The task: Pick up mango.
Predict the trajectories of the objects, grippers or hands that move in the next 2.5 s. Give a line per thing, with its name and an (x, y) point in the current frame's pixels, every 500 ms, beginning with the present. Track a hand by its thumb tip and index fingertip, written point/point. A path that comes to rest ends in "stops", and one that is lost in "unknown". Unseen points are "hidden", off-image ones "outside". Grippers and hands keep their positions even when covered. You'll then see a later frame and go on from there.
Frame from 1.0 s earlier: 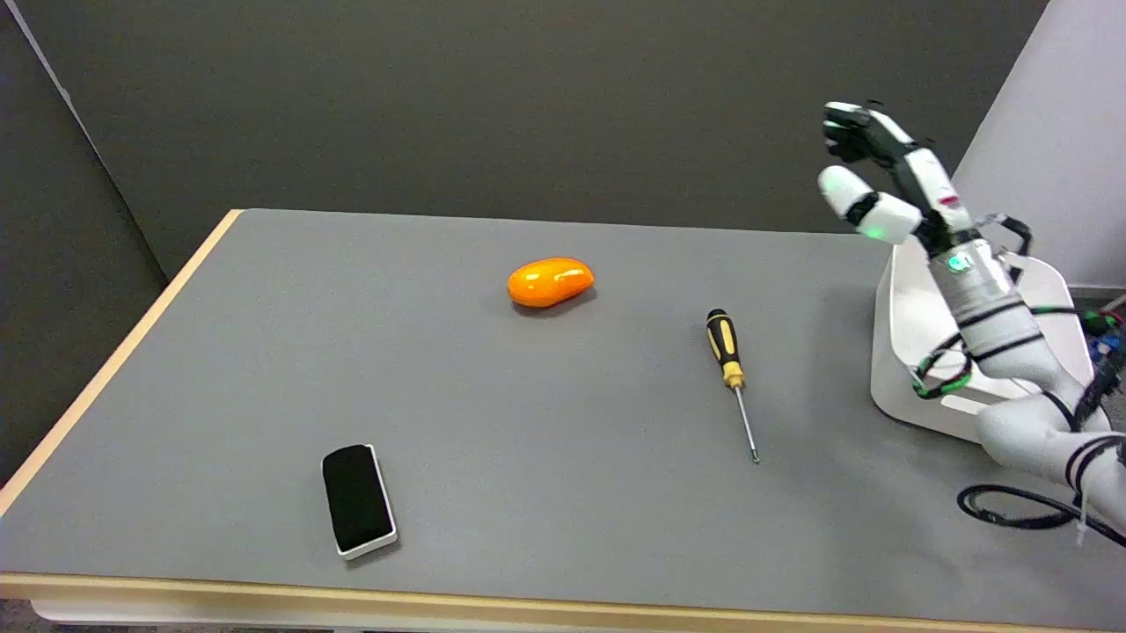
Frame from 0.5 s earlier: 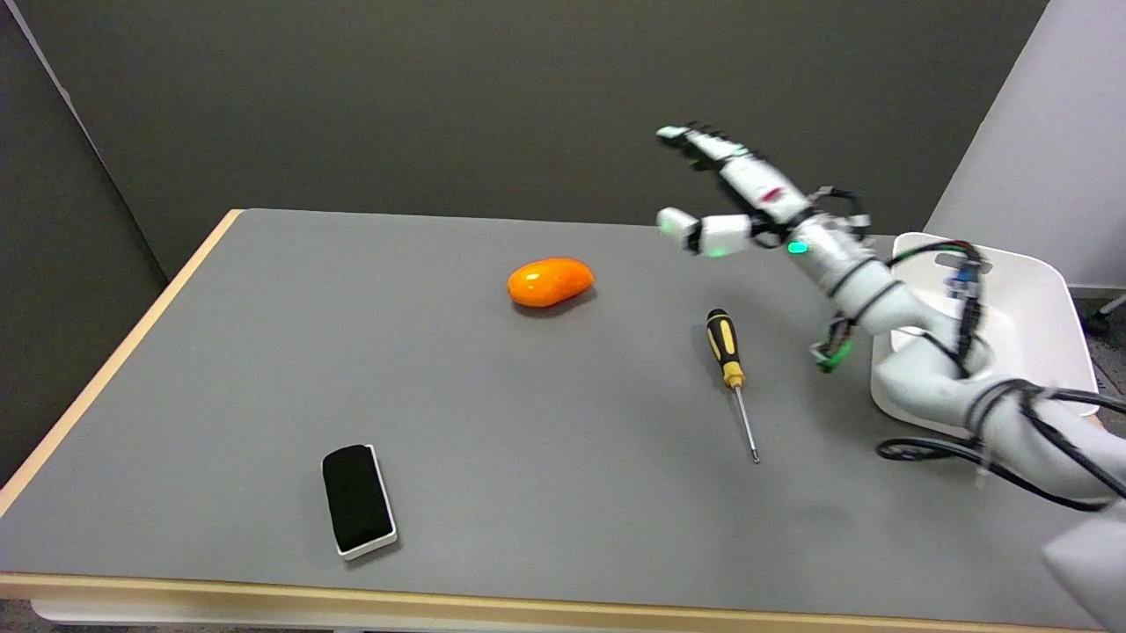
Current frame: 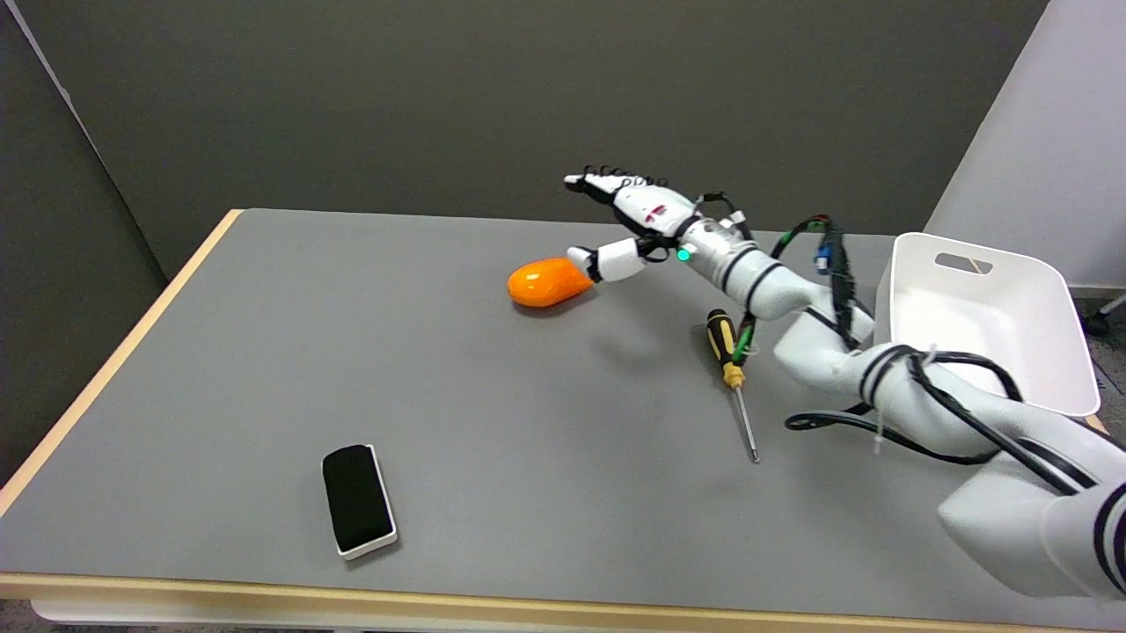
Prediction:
orange mango: (551, 281) (551, 281) (551, 281) (547, 288) (547, 296) (551, 258)
white five-fingered robot hand: (572, 253)/(566, 179) (554, 276)/(550, 207) (535, 299)/(534, 235) (535, 302)/(524, 260) (520, 314)/(532, 272) (522, 277)/(537, 234)

